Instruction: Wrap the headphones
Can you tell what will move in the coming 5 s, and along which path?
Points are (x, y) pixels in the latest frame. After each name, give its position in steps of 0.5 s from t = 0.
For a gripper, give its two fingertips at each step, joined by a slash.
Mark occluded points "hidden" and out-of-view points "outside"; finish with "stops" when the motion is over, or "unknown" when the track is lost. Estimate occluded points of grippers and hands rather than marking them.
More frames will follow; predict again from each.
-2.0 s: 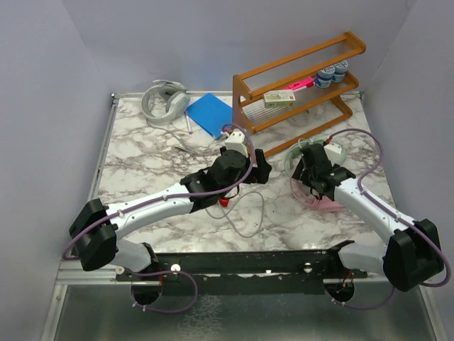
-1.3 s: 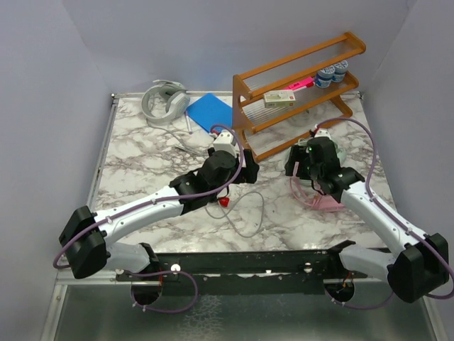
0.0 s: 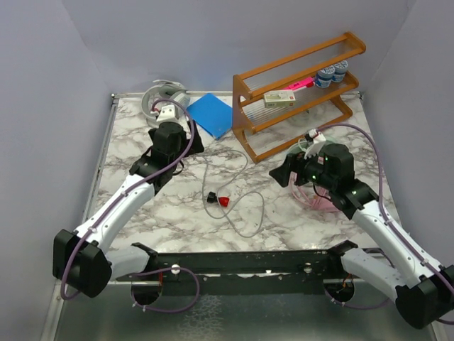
white headphones with grey cable: (165, 102) (165, 102) (165, 102) (165, 102) (165, 102) (165, 102) (165, 102) (165, 102) (165, 102) (180, 119) (195, 136)
pink headphones: (318, 192) (318, 192) (322, 185) (329, 180) (344, 189) (352, 194) stops
robot's left gripper: (174, 143)/(199, 139) (166, 160)/(190, 157) (165, 162)/(189, 158) (165, 163)/(189, 158) (164, 163)/(188, 158) (157, 161)/(180, 153) (154, 116)/(175, 108) (140, 122)/(155, 109) (144, 124)/(152, 116) (136, 109)/(138, 107) (142, 127)/(146, 125)
robot's right gripper: (271, 172)/(288, 166) (282, 164)/(304, 159) (266, 181)/(282, 177) (278, 190)/(278, 190) (308, 185)/(308, 185) (298, 173)/(310, 176) (280, 172)/(293, 171) (277, 169)/(290, 167) (276, 169)/(288, 167) (274, 168)/(286, 165) (268, 170)/(278, 165)

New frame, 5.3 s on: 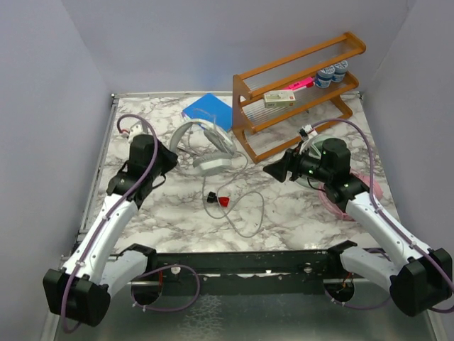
white headphones with grey cable: (204, 147) (209, 175) (209, 180) (208, 179) (207, 178) (207, 178) (207, 178) (204, 176) (197, 147) (196, 125) (207, 120)
robot's left gripper: (172, 157)/(175, 155) (180, 188)/(183, 186) (172, 183)/(191, 173) (171, 179)/(190, 172) (171, 184)/(192, 178) (175, 187)/(192, 181) (180, 189)/(188, 187) (175, 181)/(177, 180) (163, 163)/(166, 162) (160, 125)/(162, 125) (174, 108)/(177, 109)
robot's right gripper: (265, 168)/(274, 163) (265, 169)/(274, 162) (266, 170)/(274, 163) (264, 171)/(273, 165) (264, 171)/(273, 164) (264, 170)/(273, 164) (264, 170)/(273, 164) (268, 169)/(278, 164) (276, 164)/(295, 156) (264, 162)/(278, 149) (258, 156)/(267, 136)

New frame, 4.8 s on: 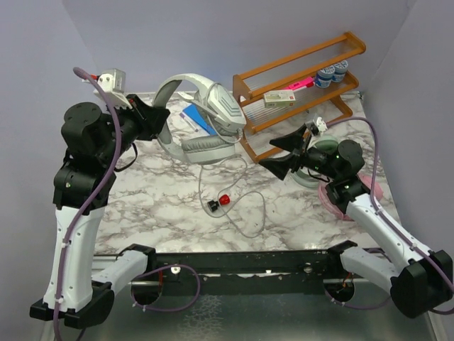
white headphones with grey cable: (201, 119) (215, 123) (217, 121) (215, 116) (212, 111) (213, 110) (213, 109) (213, 109) (213, 109) (208, 98) (199, 80)
robot's left gripper: (166, 110)/(169, 110) (191, 111)/(193, 112) (199, 110)/(200, 110) (198, 101)/(199, 102) (195, 95)/(196, 95) (194, 95)/(196, 95) (195, 97)/(196, 97) (195, 98)/(196, 98) (195, 98)/(196, 98) (195, 98)/(196, 98) (180, 87)/(181, 86)
robot's right gripper: (260, 159)/(270, 141) (238, 156)/(244, 132) (215, 151)/(220, 127) (202, 143)/(203, 140) (203, 153)/(204, 146) (206, 155)/(208, 141) (205, 157)/(208, 141) (211, 155)/(215, 134) (217, 150)/(219, 140) (211, 141)/(211, 141) (199, 161)/(199, 160)

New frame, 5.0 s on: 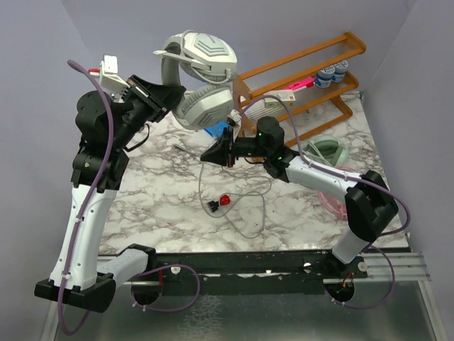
white headphones with grey cable: (200, 80) (177, 75) (182, 100) (194, 129) (197, 143) (205, 151) (214, 156) (229, 145) (234, 148) (228, 162) (221, 163)
small red and black stamp: (219, 203) (219, 203) (218, 202) (217, 199) (215, 196) stops
robot's left gripper: (182, 88)/(183, 86) (143, 84)/(145, 82) (134, 100)/(137, 99) (158, 125)/(161, 125) (160, 132)/(163, 132) (172, 137)/(174, 138) (182, 141)/(184, 142) (201, 135)/(203, 135) (207, 139)/(210, 139) (198, 146)/(201, 147) (190, 144)/(193, 145)
robot's right gripper: (200, 159)/(200, 158) (192, 197)/(191, 194) (195, 187)/(193, 182) (198, 156)/(197, 150) (220, 123)/(220, 123) (231, 109)/(231, 109) (227, 100)/(227, 100) (230, 96)/(230, 96) (247, 79)/(247, 79) (245, 92)/(245, 91) (249, 116)/(249, 116)

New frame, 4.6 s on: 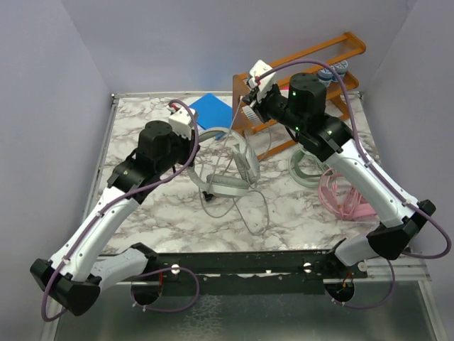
white headphones with grey cable: (226, 163) (219, 163) (218, 161) (219, 153) (220, 149) (220, 149) (219, 143) (219, 125) (218, 109) (211, 111) (207, 136)
robot's left gripper: (198, 146)/(200, 147) (190, 143)/(193, 144) (186, 141)/(188, 142) (186, 131)/(189, 132) (186, 131)/(189, 132) (186, 131)/(189, 132) (182, 127)/(185, 127) (179, 120)/(182, 120) (180, 108)/(182, 107) (170, 112)/(173, 110) (172, 131)/(174, 131)
robot's right gripper: (245, 96)/(246, 96) (247, 119)/(247, 119) (237, 129)/(239, 127) (231, 141)/(239, 130) (245, 151)/(257, 135) (225, 167)/(237, 146) (216, 160)/(217, 156) (210, 179)/(210, 179) (199, 213)/(199, 210) (200, 212)/(199, 208) (195, 178)/(194, 175)

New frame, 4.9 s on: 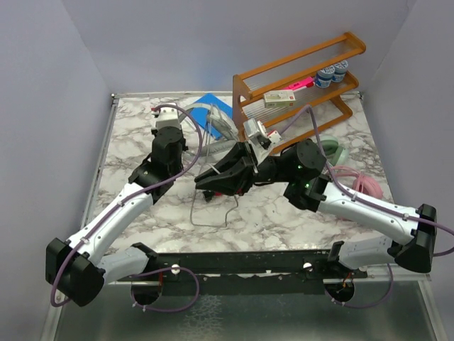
white headphones with grey cable: (208, 133) (203, 148) (199, 161) (204, 160) (211, 154) (224, 140) (218, 120) (205, 103) (198, 99) (197, 109) (193, 132)
robot's left gripper: (172, 130)/(174, 130) (164, 132)/(167, 133) (169, 139)/(171, 140) (173, 135)/(176, 137) (182, 131)/(185, 132) (194, 122)/(197, 123) (185, 118)/(187, 118) (167, 110)/(169, 109) (159, 108)/(162, 107) (157, 115)/(160, 114) (154, 135)/(157, 135)
robot's right gripper: (196, 185)/(195, 181) (209, 152)/(209, 152) (236, 134)/(236, 134) (252, 117)/(252, 117) (251, 125)/(251, 125) (235, 142)/(235, 142) (214, 165)/(214, 164) (201, 197)/(201, 196) (191, 212)/(191, 211) (179, 211)/(179, 210) (181, 186)/(181, 185)

